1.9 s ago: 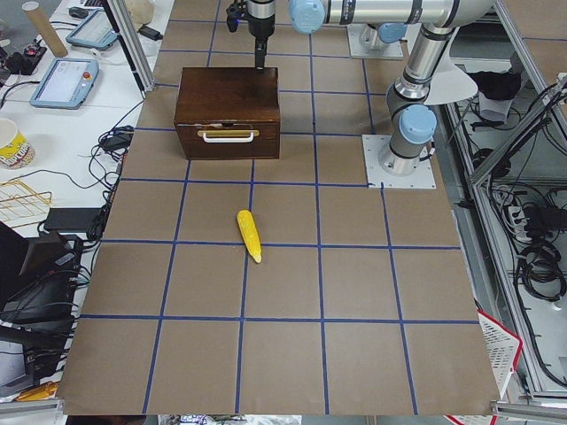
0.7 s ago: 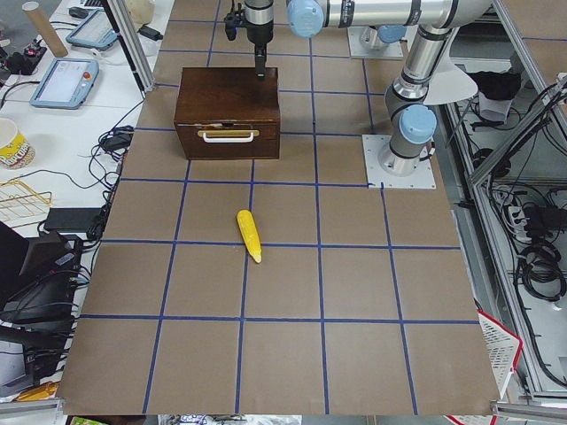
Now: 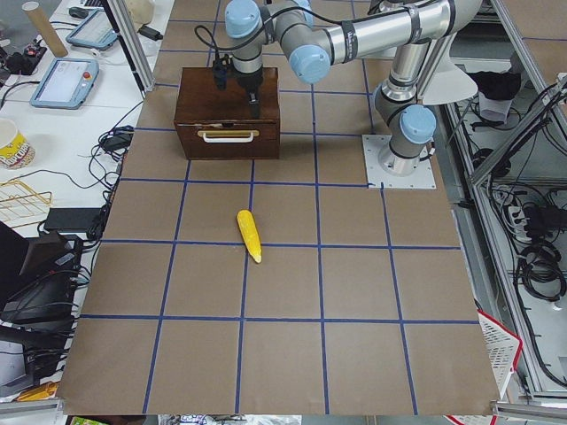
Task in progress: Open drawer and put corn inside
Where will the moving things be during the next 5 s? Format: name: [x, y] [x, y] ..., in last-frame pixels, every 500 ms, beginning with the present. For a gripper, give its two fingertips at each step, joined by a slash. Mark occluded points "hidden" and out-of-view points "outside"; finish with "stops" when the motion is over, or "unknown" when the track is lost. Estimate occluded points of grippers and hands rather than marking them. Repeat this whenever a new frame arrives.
robot's left gripper: [256, 117]/[252, 95] [250, 142]/[248, 117] [244, 156]/[244, 131] [239, 159]/[240, 134] [236, 161]/[238, 136] [234, 162]/[235, 137] [234, 161]/[234, 136] [233, 163]/[233, 139] [234, 164]/[233, 140] [231, 166]/[231, 142] [229, 170]/[230, 146]

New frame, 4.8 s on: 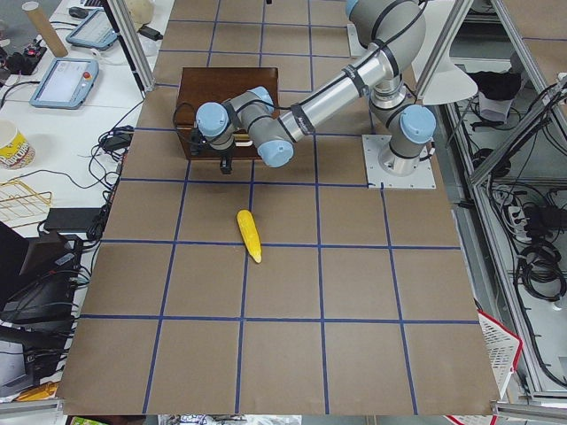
wooden drawer with white handle: [228, 132] [227, 136] [227, 141] [227, 144] stops
robot's left gripper: [230, 169]/[230, 145] [230, 175]/[230, 151] [232, 182]/[231, 157] [233, 187]/[231, 163] [233, 190]/[231, 165] [232, 190]/[230, 165] [232, 186]/[229, 161] [239, 193]/[231, 170] [244, 197]/[232, 176] [249, 200]/[232, 181] [255, 211]/[232, 197]

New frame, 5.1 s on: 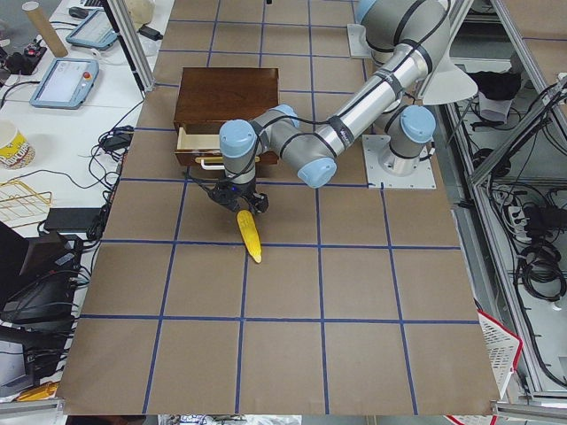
yellow corn cob: [249, 235] [249, 235] [249, 235] [249, 235] [249, 235] [249, 235] [249, 235] [247, 233] [245, 229] [241, 220] [236, 210]
robot's left gripper: [256, 213]/[233, 200] [260, 216]/[232, 212] [259, 219]/[230, 221] [261, 221]/[234, 226] [260, 226]/[234, 232] [260, 228]/[235, 234] [259, 230]/[238, 235] [251, 228]/[240, 231] [246, 226]/[240, 227] [243, 221]/[237, 222] [238, 205]/[232, 205]

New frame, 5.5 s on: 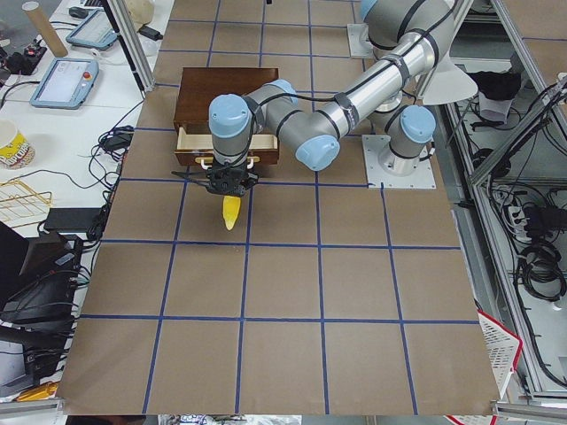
yellow corn cob: [232, 200] [230, 187] [226, 175] [225, 161] [226, 147] [227, 139] [228, 135] [229, 130] [228, 135] stops
robot's left gripper: [237, 193]/[230, 192] [235, 181]/[229, 179] [233, 174]/[228, 171] [227, 158]/[222, 154] [229, 146]/[226, 142] [238, 137]/[237, 132] [238, 134]/[237, 129] [233, 133]/[233, 128] [233, 138]/[233, 134] [229, 140]/[230, 134] [229, 142]/[230, 132]

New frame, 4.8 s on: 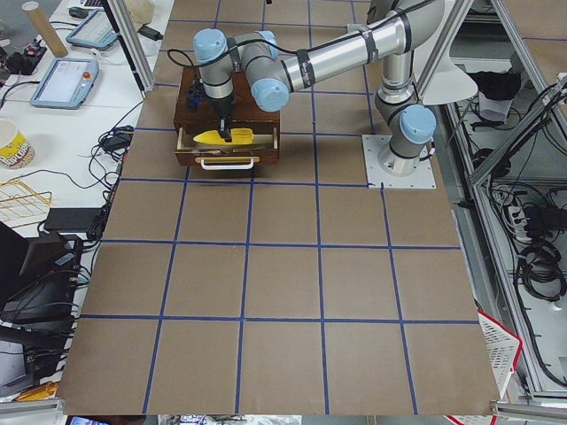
robot's left gripper: [229, 141]/[230, 133] [229, 142]/[230, 129] [227, 136]/[228, 118] [230, 122]/[229, 103] [236, 88]/[235, 70] [250, 70]/[251, 53] [268, 60]/[270, 41] [269, 60]/[272, 44] [270, 58]/[274, 41] stops

